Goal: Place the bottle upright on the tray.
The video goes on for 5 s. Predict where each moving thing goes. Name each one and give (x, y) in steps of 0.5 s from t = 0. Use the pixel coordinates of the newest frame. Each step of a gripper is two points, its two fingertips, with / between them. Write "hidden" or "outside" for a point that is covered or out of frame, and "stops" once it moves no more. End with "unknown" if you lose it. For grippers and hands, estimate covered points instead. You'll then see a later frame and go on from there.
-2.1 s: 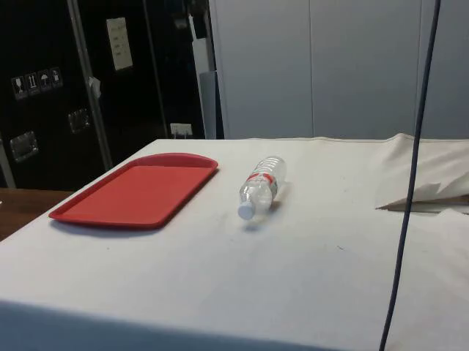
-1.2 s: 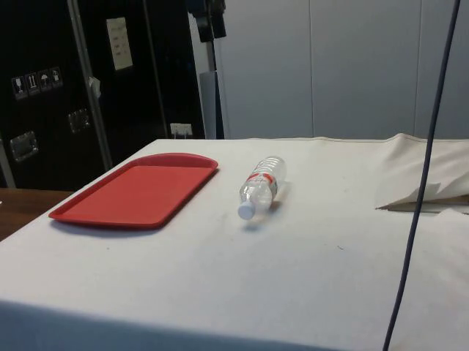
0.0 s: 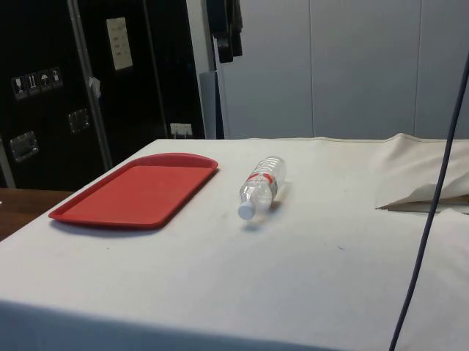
black two-finger gripper: (226, 61)/(237, 55) (230, 78)/(240, 69) (234, 94)/(243, 84) (238, 105)/(246, 94) (241, 112)/(247, 101) (245, 115)/(248, 104) (248, 118)/(248, 106) (250, 120)/(247, 108) (252, 120)/(245, 110) (255, 122)/(244, 111) (257, 123)/(243, 113)

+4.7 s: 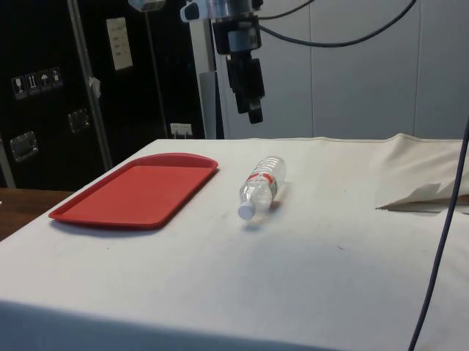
black two-finger gripper: (256, 122)/(244, 112) (258, 123)/(242, 113) (258, 122)/(239, 113) (257, 123)/(235, 114) (257, 125)/(232, 116) (259, 127)/(231, 119) (260, 129)/(229, 121) (262, 131)/(227, 124) (265, 132)/(227, 125) (268, 133)/(226, 128) (270, 135)/(227, 131)

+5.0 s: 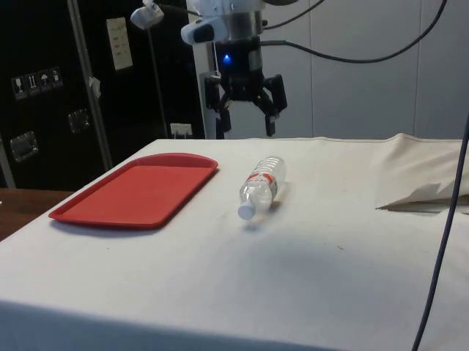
black two-finger gripper: (270, 135)/(227, 131) (273, 137)/(229, 133) (275, 136)/(229, 134) (276, 138)/(230, 137) (277, 141)/(231, 140) (278, 143)/(232, 141) (278, 143)/(232, 141) (278, 146)/(232, 144) (279, 150)/(233, 148) (280, 156)/(235, 154) (279, 167)/(234, 164)

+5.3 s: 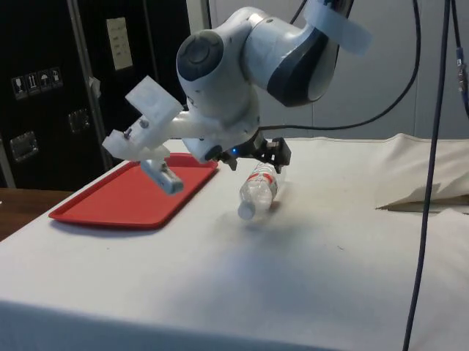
clear plastic bottle: (264, 184) (264, 184) (264, 184) (264, 184) (263, 184) (261, 184) (259, 181) (257, 174) (254, 164) (250, 154) (244, 143)
black two-finger gripper: (278, 173)/(234, 170) (278, 183)/(234, 179) (278, 190)/(234, 185) (277, 194)/(233, 189) (274, 197)/(236, 192) (269, 197)/(245, 194) (265, 195)/(248, 192) (263, 188)/(245, 185) (259, 177)/(241, 174) (255, 167)/(237, 163) (248, 155)/(231, 151)

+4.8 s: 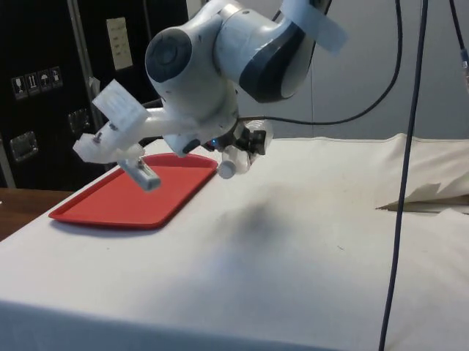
clear plastic bottle: (247, 146) (239, 138) (230, 132) (218, 128) (207, 121) (199, 110) (191, 98) (185, 89) (177, 89) (161, 93) (143, 98)
black two-finger gripper: (251, 158)/(234, 154) (244, 150)/(226, 145) (235, 141)/(217, 136) (223, 136)/(205, 132) (212, 127)/(193, 123) (202, 115)/(184, 110) (193, 103)/(175, 98) (185, 93)/(168, 88) (177, 92)/(160, 87) (160, 96)/(145, 90) (141, 99)/(128, 92)

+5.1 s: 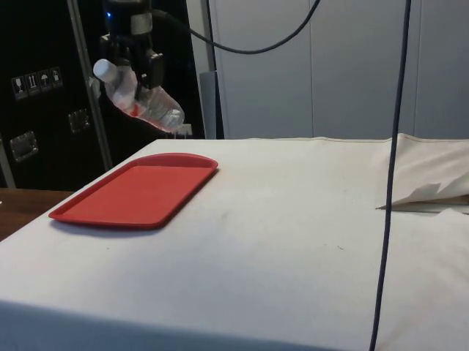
clear plastic bottle: (140, 99) (123, 100) (113, 101) (105, 104) (100, 107) (94, 112) (92, 116) (101, 120) (108, 124) (113, 134) (117, 137)
black two-finger gripper: (137, 99)/(125, 92) (119, 100)/(108, 93) (109, 100)/(100, 94) (101, 102)/(93, 96) (96, 105)/(89, 98) (92, 108)/(84, 101) (91, 111)/(84, 104) (101, 116)/(92, 108) (109, 119)/(100, 112) (115, 129)/(106, 121) (119, 132)/(110, 124)

